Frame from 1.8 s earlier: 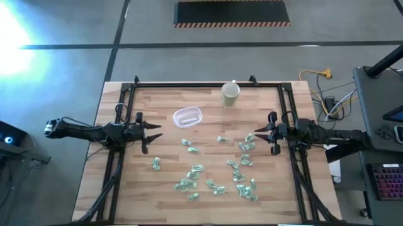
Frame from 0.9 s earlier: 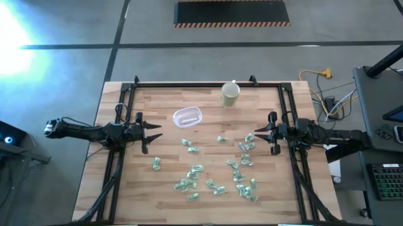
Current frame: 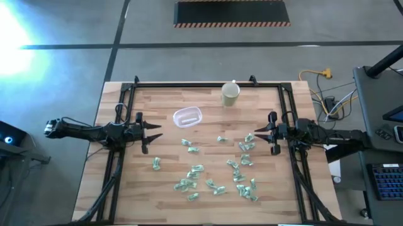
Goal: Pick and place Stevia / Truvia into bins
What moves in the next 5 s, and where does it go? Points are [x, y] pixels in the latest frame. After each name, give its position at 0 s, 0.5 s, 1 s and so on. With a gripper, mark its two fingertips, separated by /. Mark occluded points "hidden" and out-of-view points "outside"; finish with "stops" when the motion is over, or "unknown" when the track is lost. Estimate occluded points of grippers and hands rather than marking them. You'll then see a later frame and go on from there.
robot's left gripper: [162, 129]/[163, 135] [162, 129]/[163, 135] [162, 129]/[163, 135] [162, 129]/[163, 135] [162, 127]/[163, 133] [160, 124]/[161, 130] [160, 121]/[161, 128] [160, 122]/[161, 128] [156, 115]/[158, 121] [163, 125]/[163, 133] [180, 138]/[179, 145]
robot's right gripper: [254, 135]/[254, 132] [254, 135]/[254, 132] [254, 135]/[254, 132] [254, 135]/[254, 132] [256, 132]/[255, 130] [258, 129]/[257, 127] [260, 128]/[260, 126] [262, 129]/[262, 126] [266, 125]/[266, 122] [263, 127]/[263, 124] [250, 137]/[249, 134]

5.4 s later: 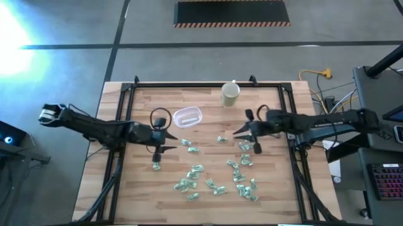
green sweetener packet: [186, 143] [186, 143] [186, 143] hidden hidden hidden hidden [187, 127] hidden hidden [183, 122]
robot's left gripper: [177, 139]/[176, 146] [181, 139]/[181, 145] [188, 140]/[188, 146] [188, 140]/[187, 145] [187, 141]/[187, 146] [187, 142]/[187, 145] [188, 140]/[188, 141] [185, 119]/[185, 119] [182, 115]/[183, 116] [183, 114]/[184, 119] [182, 133]/[183, 140]
robot's right gripper: [233, 138]/[232, 135] [229, 137]/[229, 134] [231, 139]/[230, 136] [231, 141]/[230, 139] [231, 141]/[230, 139] [231, 141]/[230, 139] [231, 141]/[230, 139] [230, 141]/[230, 139] [230, 142]/[230, 140] [230, 143]/[229, 140] [223, 139]/[223, 136]

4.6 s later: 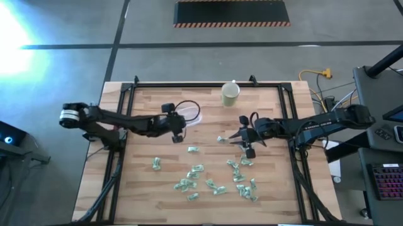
green sweetener packet: [222, 139] [222, 139] [222, 139] [222, 139] [221, 139] [209, 132] [196, 122] [190, 115] [193, 117] stops
robot's left gripper: [184, 117]/[185, 123] [181, 136]/[181, 142] [180, 137]/[180, 144] [180, 137]/[180, 144] [180, 137]/[180, 144] [177, 135]/[177, 142] [168, 132]/[169, 138] [167, 132]/[168, 138] [167, 132]/[169, 138] [164, 147]/[164, 153] [156, 159]/[156, 165]
robot's right gripper: [230, 143]/[229, 139] [223, 140]/[223, 136] [223, 141]/[223, 138] [224, 141]/[224, 138] [224, 140]/[224, 139] [209, 133]/[209, 133] [193, 116]/[193, 116] [191, 114]/[191, 114] [194, 116]/[194, 111] [209, 136]/[208, 130] [227, 155]/[226, 150]

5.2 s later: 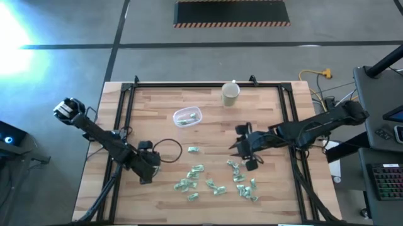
green sweetener packet: hidden hidden hidden hidden hidden hidden hidden [178, 121] [181, 116] hidden [188, 119]
robot's left gripper: [156, 162]/[156, 168] [156, 163]/[156, 169] [158, 163]/[158, 167] [158, 164]/[158, 166] [158, 162]/[158, 167] [157, 163]/[157, 164] [163, 159]/[163, 159] [174, 133]/[174, 133] [185, 116]/[185, 116] [183, 113]/[183, 114] [184, 112]/[184, 115]
robot's right gripper: [231, 154]/[230, 149] [233, 153]/[232, 149] [232, 153]/[232, 150] [232, 153]/[232, 150] [232, 153]/[232, 150] [232, 153]/[232, 150] [232, 153]/[232, 150] [232, 153]/[232, 150] [232, 153]/[232, 150] [232, 153]/[232, 150] [236, 146]/[236, 144]

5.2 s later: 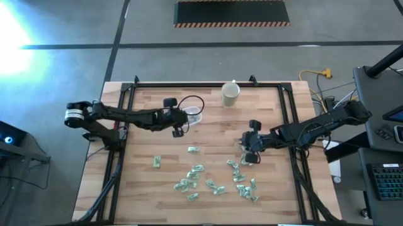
robot's left gripper: [183, 113]/[184, 116] [185, 116]/[186, 119] [187, 124]/[187, 128] [180, 143]/[180, 147] stops
robot's right gripper: [240, 143]/[240, 141] [245, 137]/[247, 134] [247, 138]/[249, 133] [248, 140]/[249, 135] [246, 141]/[248, 136] [245, 140]/[247, 135] [243, 139]/[244, 136] [245, 140]/[247, 135] [247, 141]/[249, 134] [249, 139]/[250, 136] [248, 137]/[248, 137]

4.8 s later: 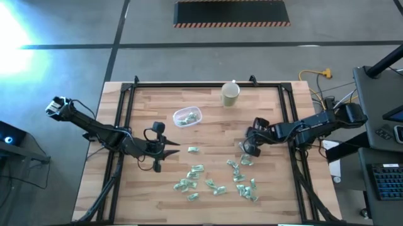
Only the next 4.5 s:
green sweetener packet: hidden hidden hidden hidden hidden [226, 128] [214, 125] [195, 119] [190, 114] [191, 117]
robot's left gripper: [179, 145]/[179, 149] [179, 145]/[179, 149] [179, 145]/[179, 149] [179, 145]/[179, 149] [179, 145]/[179, 149] [179, 145]/[179, 149] [178, 139]/[178, 143] [169, 129]/[170, 133] stops
robot's right gripper: [249, 137]/[249, 137] [251, 137]/[251, 136] [252, 140]/[255, 135] [255, 139]/[256, 137] [254, 138]/[254, 138] [233, 133]/[233, 133] [217, 127]/[217, 127] [194, 120]/[194, 120] [191, 112]/[191, 112] [191, 114]/[193, 111]

